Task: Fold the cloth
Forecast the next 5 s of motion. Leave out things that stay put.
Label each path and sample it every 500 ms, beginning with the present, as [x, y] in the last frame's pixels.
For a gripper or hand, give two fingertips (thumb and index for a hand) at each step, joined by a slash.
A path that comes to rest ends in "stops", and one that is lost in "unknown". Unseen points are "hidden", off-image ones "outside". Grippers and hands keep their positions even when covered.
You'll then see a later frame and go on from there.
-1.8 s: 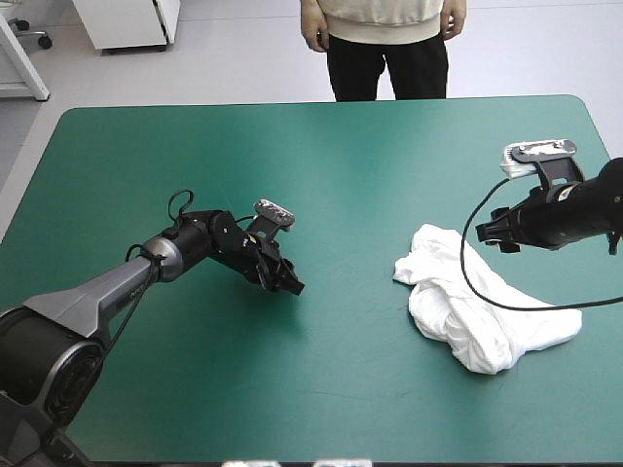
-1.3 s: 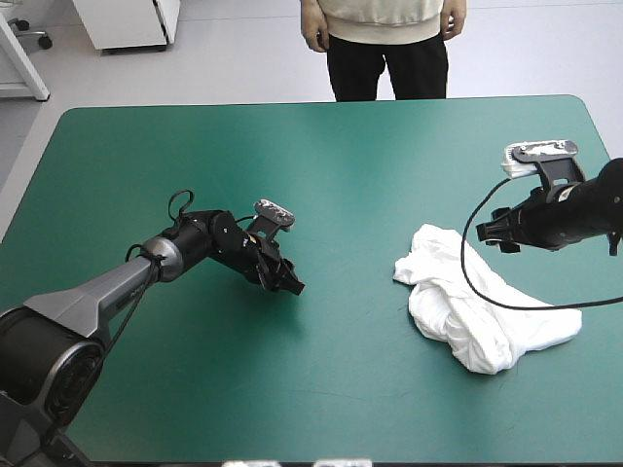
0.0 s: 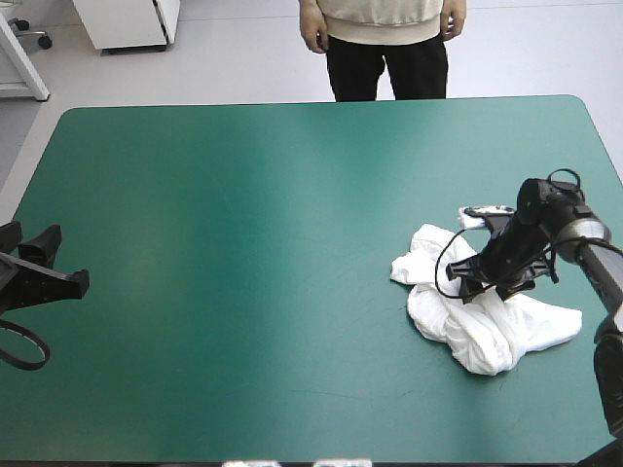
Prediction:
white cloth: [477, 305] [445, 291] [321, 287] [289, 293] stops
left gripper: [18, 223]/[57, 227] [33, 221]/[72, 225] [48, 218]/[85, 222] [50, 227]/[87, 230] [107, 233]/[130, 243] [165, 239]/[174, 256] [223, 245]/[218, 269] [223, 253]/[220, 269] [224, 261]/[221, 269] stops
right gripper: [465, 299]/[503, 297] [432, 290]/[440, 294] [318, 283]/[324, 286] [283, 285]/[290, 288] [345, 267]/[352, 281] [407, 249]/[414, 273] [469, 232]/[477, 266] [453, 230]/[464, 264] [436, 228]/[449, 262] [369, 233]/[385, 256] [361, 244]/[371, 254]

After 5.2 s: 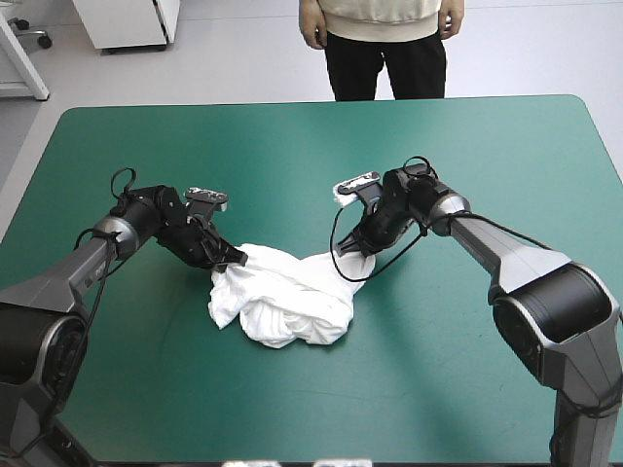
white cloth: [290, 294] [300, 247] [295, 143] [304, 232] [281, 266] [303, 255] [310, 247] [311, 242] stops
left gripper: [224, 261]/[221, 269] [192, 207]/[190, 213] [110, 51]/[115, 56] outside outside [158, 109]/[164, 113] [171, 112]/[182, 117] [188, 117]/[205, 123] [205, 123]/[227, 131] [242, 232]/[244, 247] [277, 335]/[261, 357]
right gripper: [362, 249]/[368, 253] [403, 206]/[408, 211] [492, 76]/[496, 85] [612, 44]/[617, 54] [577, 102]/[584, 101] [478, 147]/[482, 151] [466, 137]/[470, 151] [480, 113]/[484, 137] [494, 91]/[498, 124] [494, 96]/[505, 131] [493, 102]/[511, 138]

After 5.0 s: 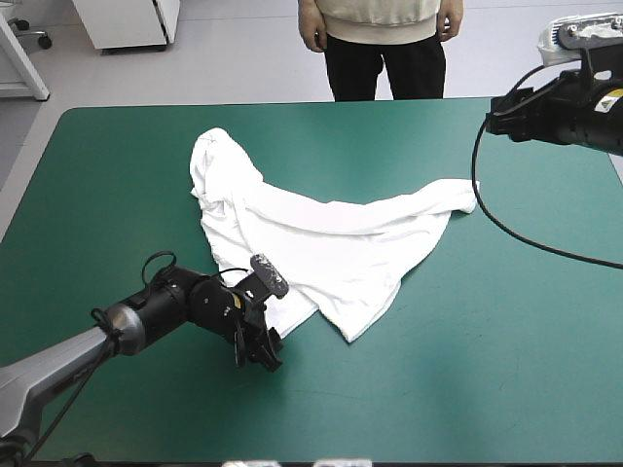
white cloth: [312, 237] [312, 237] [312, 237] [312, 237] [311, 238] [298, 230] [271, 171] [269, 167] [288, 207] [307, 247] [307, 252]
left gripper: [277, 336]/[261, 358] [274, 325]/[263, 341] [270, 314]/[264, 323] [270, 312]/[265, 320] [261, 310]/[256, 318] [204, 274]/[200, 281] [99, 117]/[101, 124] [90, 67]/[96, 74] [160, 103]/[166, 109] [229, 139]/[235, 144] [254, 144]/[266, 150]
right gripper: [494, 101]/[512, 137] [481, 127]/[492, 159] [468, 153]/[472, 181] [461, 181]/[465, 200] [462, 193]/[464, 200] [467, 175]/[469, 183] [485, 84]/[487, 95] [498, 62]/[500, 73] [507, 96]/[509, 105] [516, 130]/[519, 137] [502, 136]/[509, 153]
hand on the left: [324, 48]/[320, 53] [324, 48]/[320, 53] [324, 48]/[320, 53] [324, 48]/[320, 52] [323, 40]/[318, 45] [315, 12]/[309, 15] outside outside outside outside outside

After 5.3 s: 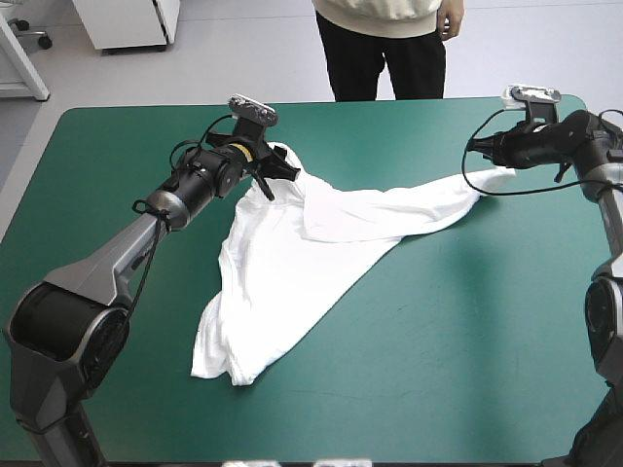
white cloth: [307, 253] [307, 253] [307, 253] [307, 253] [307, 253] [307, 253] [307, 253] [306, 252] [295, 230] [283, 208] [273, 190]
left gripper: [269, 146]/[285, 152] [201, 176]/[224, 189] [185, 320]/[197, 342] [189, 326]/[198, 344] [193, 332]/[200, 346] [197, 337]/[201, 348] [198, 329]/[201, 336] [198, 329]/[201, 336] outside outside outside
right gripper: [492, 139]/[500, 163] [538, 81]/[539, 120] [529, 98]/[551, 137] [530, 104]/[546, 142] [531, 110]/[541, 146] [532, 116]/[536, 151] [514, 147]/[513, 173] [507, 181]/[515, 196] outside outside outside

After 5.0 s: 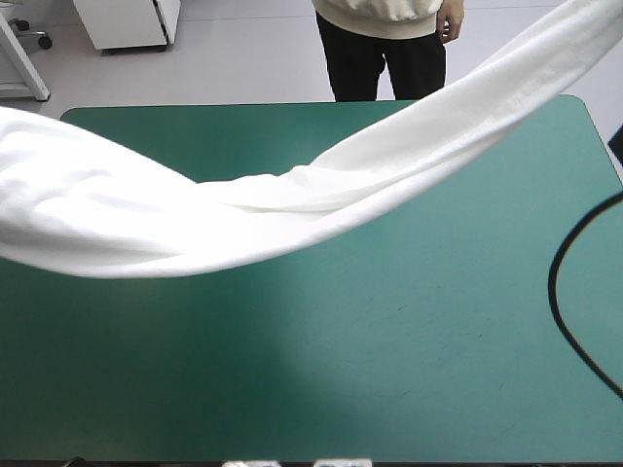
white cloth: [273, 187] [273, 258] [316, 254] [345, 250] stops
left gripper: outside outside outside [200, 189]/[208, 196] [192, 190]/[208, 199] [185, 202]/[200, 216] [196, 234]/[205, 250] [206, 249]/[215, 266] [213, 243]/[218, 254] [214, 243]/[218, 249] [207, 245]/[210, 251]
right gripper: outside outside outside [503, 177]/[506, 190] [513, 152]/[514, 181] [534, 127]/[534, 164] [537, 132]/[538, 171] [534, 133]/[534, 173] [535, 133]/[535, 173] [537, 145]/[539, 185] [511, 176]/[513, 203]

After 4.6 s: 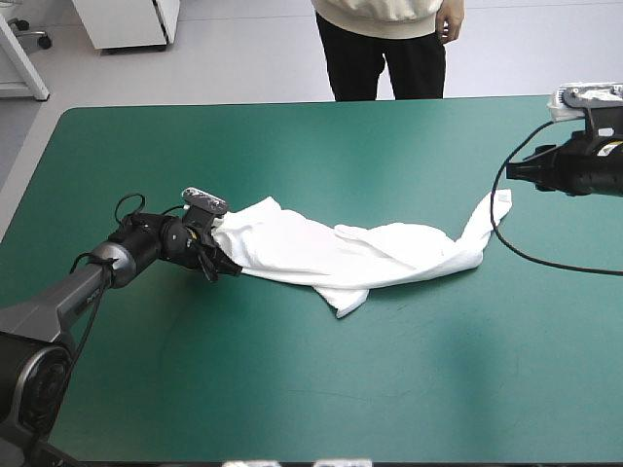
white cloth: [345, 250] [344, 253] [343, 254] [333, 224] [331, 222] [340, 259] [350, 289] [365, 282] [381, 275] [394, 270] [394, 270]
left gripper: [214, 243]/[217, 249] [205, 245]/[208, 251] [202, 244]/[205, 250] [164, 183]/[168, 189] [124, 136]/[131, 141] [105, 133]/[112, 139] [95, 132]/[103, 138] [141, 141]/[153, 147] [187, 150]/[203, 156] [222, 162]/[239, 171] [198, 189]/[194, 215]
right gripper: [537, 149]/[540, 189] [503, 184]/[505, 207] [500, 198]/[502, 209] [551, 142]/[554, 149] [595, 107]/[599, 116] [605, 128]/[607, 138] [609, 145]/[610, 157] [583, 137]/[583, 156] [557, 129]/[557, 156] [538, 122]/[537, 157] [558, 127]/[558, 171]

